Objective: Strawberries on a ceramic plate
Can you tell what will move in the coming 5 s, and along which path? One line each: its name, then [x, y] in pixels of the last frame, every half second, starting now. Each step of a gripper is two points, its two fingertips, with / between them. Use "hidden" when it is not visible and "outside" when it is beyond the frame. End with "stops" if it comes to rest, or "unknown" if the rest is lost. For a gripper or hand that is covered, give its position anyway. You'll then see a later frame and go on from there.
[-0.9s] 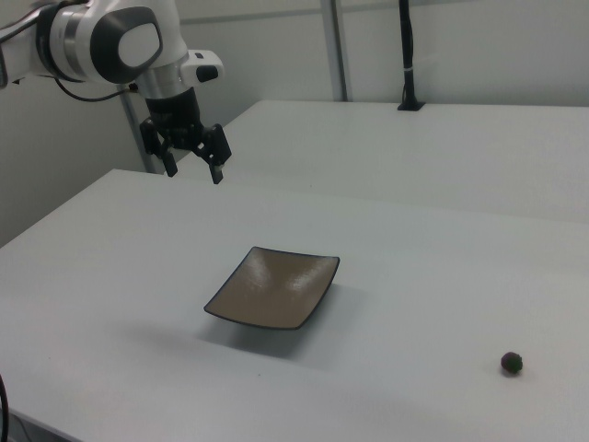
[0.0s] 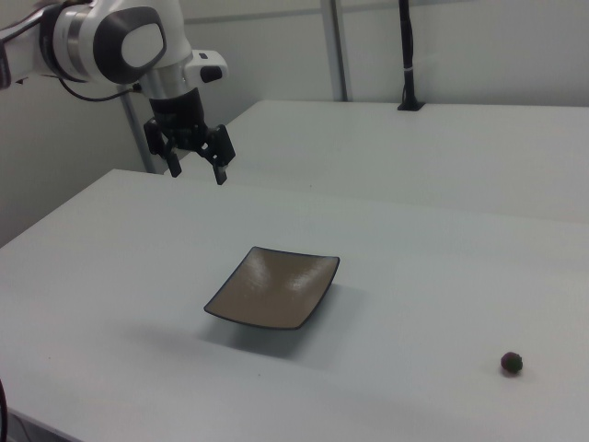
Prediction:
gripper: [221, 182]/[180, 176] [229, 183]/[187, 177] [258, 190]/[216, 181] [313, 211]/[269, 200] [395, 239]/[345, 229] [458, 275]/[405, 263] [498, 322]/[442, 311] [532, 344]/[476, 334] [542, 361]/[491, 352] [533, 372]/[496, 364] [522, 371]/[503, 367]

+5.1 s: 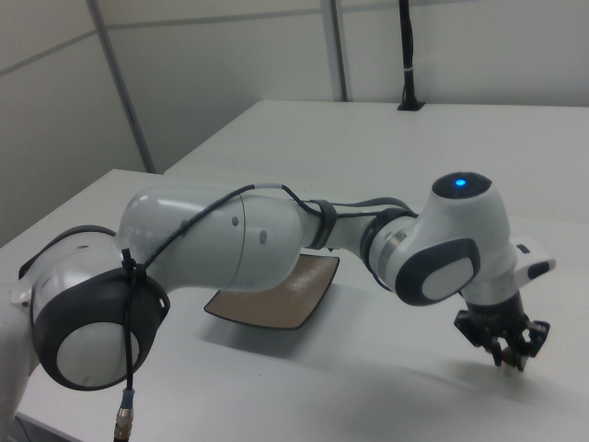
small dark red strawberry: [511, 357] [442, 307] [374, 256] [325, 236] [301, 255] [277, 274] [276, 284] [280, 291] stops
gripper: [522, 367]/[503, 363] [472, 305]/[453, 303] [388, 244]/[369, 243] [320, 228]/[303, 227] [276, 243]/[261, 241] [277, 279]/[262, 277] [290, 299]/[276, 297] [289, 300]/[270, 298] [283, 250]/[241, 247] [227, 186]/[181, 182] [190, 179]/[150, 172]

